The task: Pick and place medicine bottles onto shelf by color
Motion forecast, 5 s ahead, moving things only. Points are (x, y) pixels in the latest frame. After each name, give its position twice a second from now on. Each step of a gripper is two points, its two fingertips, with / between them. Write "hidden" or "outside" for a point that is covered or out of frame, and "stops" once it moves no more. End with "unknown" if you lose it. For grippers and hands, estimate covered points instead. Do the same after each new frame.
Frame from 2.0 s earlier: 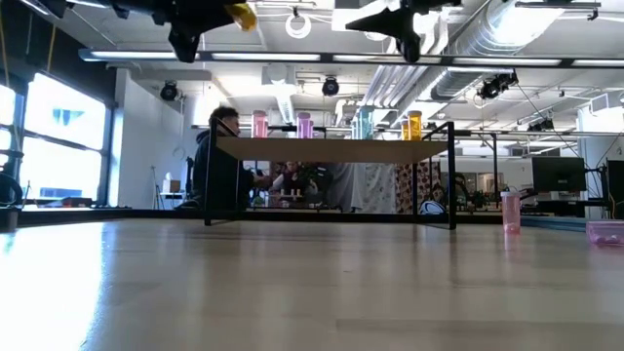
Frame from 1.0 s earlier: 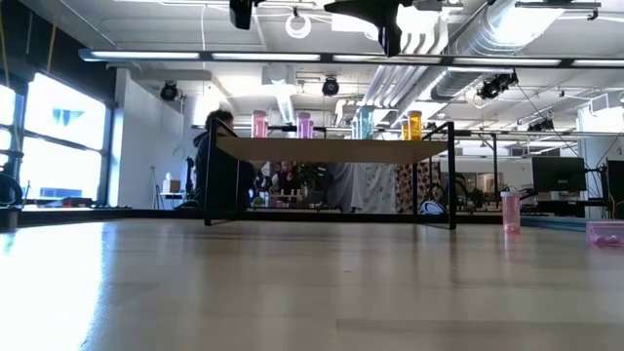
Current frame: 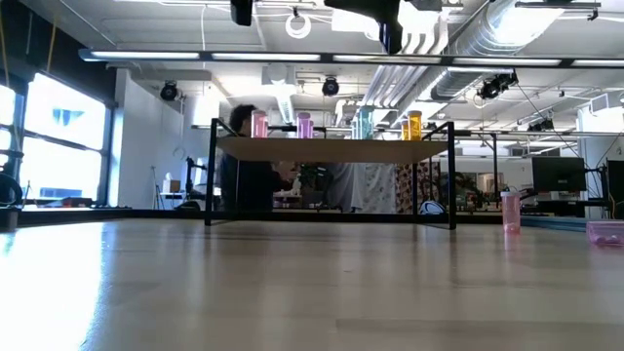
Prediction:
orange medicine bottle: hidden hidden hidden (304, 3) (315, 11) (322, 16) (322, 18) (323, 20) (323, 21) (330, 21) (374, 6)
robot's left gripper: outside outside outside outside (335, 15)/(339, 4) (336, 18)/(339, 7) (335, 21)/(339, 11) (335, 23)/(339, 13) (335, 23)/(339, 13) (330, 37)/(339, 15) (325, 36)/(336, 11)
robot's right gripper: outside/(326, 3) outside/(325, 4) outside outside outside outside outside/(314, 2) outside/(314, 5) outside/(314, 5) outside/(316, 6) outside

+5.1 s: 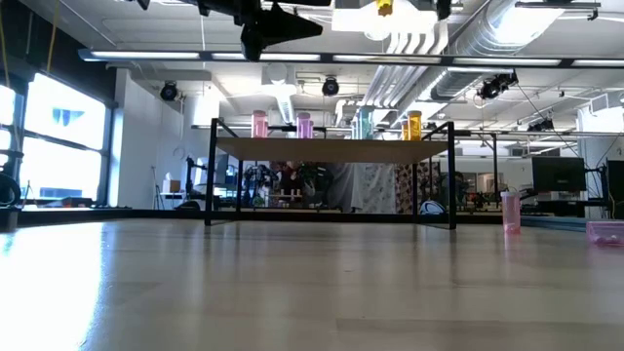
orange medicine bottle: (384, 2) (431, 53) (433, 89) (429, 107) (426, 114) (423, 121) stops
robot's left gripper: (325, 32)/(335, 8) (309, 3)/outside (294, 26)/(304, 12) (293, 30)/(302, 17) (292, 37)/(300, 27) (292, 36)/(300, 28) (290, 41)/(298, 34) stops
robot's right gripper: outside (420, 40)/(428, 46) (424, 76)/(432, 85) (419, 91)/(428, 96) (414, 103)/(425, 106) (411, 106)/(421, 109) (411, 113)/(421, 116) stops

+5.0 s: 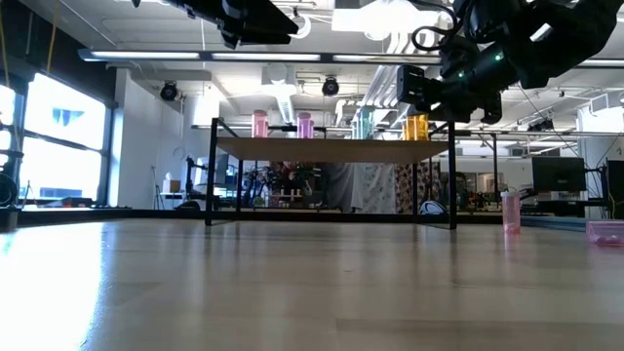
robot's right gripper: (408, 113)/(424, 117) (409, 109)/(425, 113) (408, 85)/(424, 91) (418, 41)/(432, 52) outside outside outside outside (491, 15)/(506, 22) (508, 89)/(530, 92) (501, 134)/(525, 137)

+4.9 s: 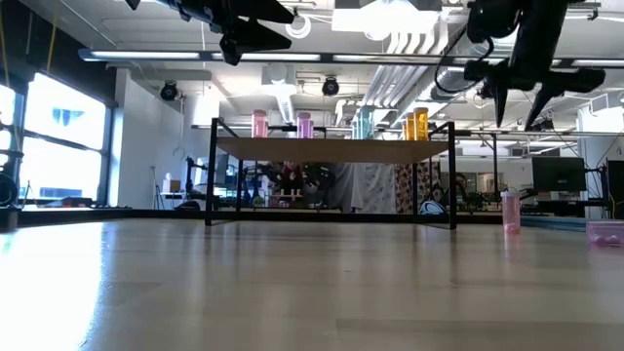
pink medicine bottle: (511, 213) (511, 213) (511, 213) (508, 213) (497, 213) (497, 213) (497, 213) (499, 204) (505, 179) (514, 132) (480, 77)
robot's left gripper: (292, 45)/(296, 24) (292, 45)/(296, 25) (292, 46)/(296, 25) (292, 46)/(296, 26) (292, 46)/(296, 26) (292, 46)/(295, 27) (292, 46)/(295, 27) (292, 45)/(295, 28) (292, 45)/(295, 29) (291, 45)/(291, 26) (291, 31)/(289, 1)
robot's right gripper: (499, 128)/(523, 131) (503, 154)/(527, 157) (500, 176)/(523, 180) (493, 188)/(516, 192) (492, 192)/(514, 196) (489, 196)/(511, 200) (489, 202)/(506, 205) (487, 199)/(502, 201) (509, 177)/(525, 180) (489, 117)/(503, 123) (475, 69)/(488, 79)

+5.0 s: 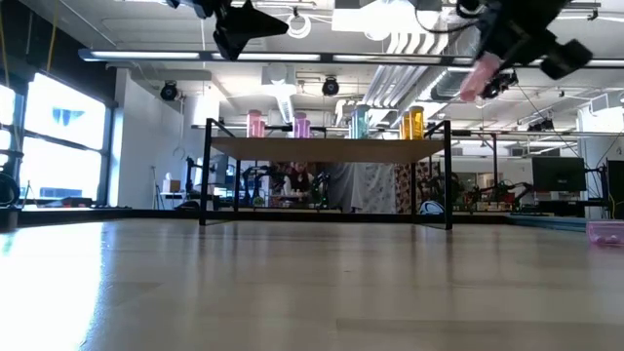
pink medicine bottle: (480, 77) (393, 48) (364, 43) (340, 42) (331, 41) (331, 32) (329, 19) (313, 10) (275, 6) (237, 3) (227, 5)
robot's left gripper: (291, 31)/(289, 1) (304, 59)/(308, 21) (329, 67)/(330, 21) (341, 82)/(340, 34) (342, 74)/(340, 41) (343, 64)/(342, 45) (343, 60)/(342, 39) (336, 12)/outside outside outside (246, 10)/outside
robot's right gripper: (475, 69)/(488, 79) (395, 34)/(403, 52) (359, 12)/(366, 35) (341, 24)/(349, 47) (338, 26)/(346, 49) (338, 25)/(346, 48) (329, 27)/(341, 65) outside/(340, 14) outside outside outside

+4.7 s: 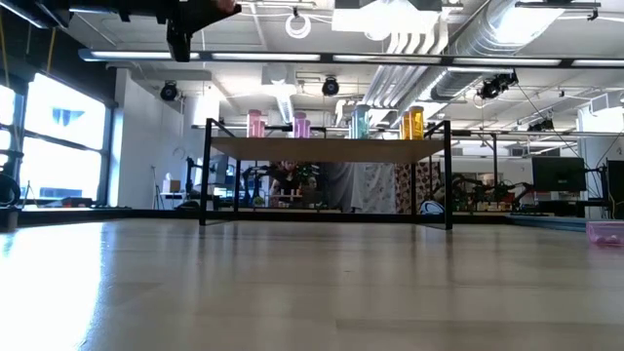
pink medicine bottle: (222, 1) (230, 7) (233, 10) (234, 11) (236, 11) (236, 12) (237, 13) (248, 19) (282, 17) (291, 45) (266, 62)
robot's left gripper: (244, 4)/outside (248, 18)/(248, 8) (249, 23)/(249, 14) (248, 24)/(249, 15) (248, 25)/(249, 16) (248, 25)/(249, 16) (248, 27)/(249, 16) (246, 35)/(250, 17) (233, 32)/(238, 11) (223, 32)/(228, 11) (223, 32)/(227, 11)
robot's right gripper: outside outside outside outside/(243, 1) outside/(239, 8) outside/(239, 7) outside/(239, 7) (239, 6)/(244, 19) outside/(275, 8) (285, 31)/(292, 40) (264, 47)/(271, 58)

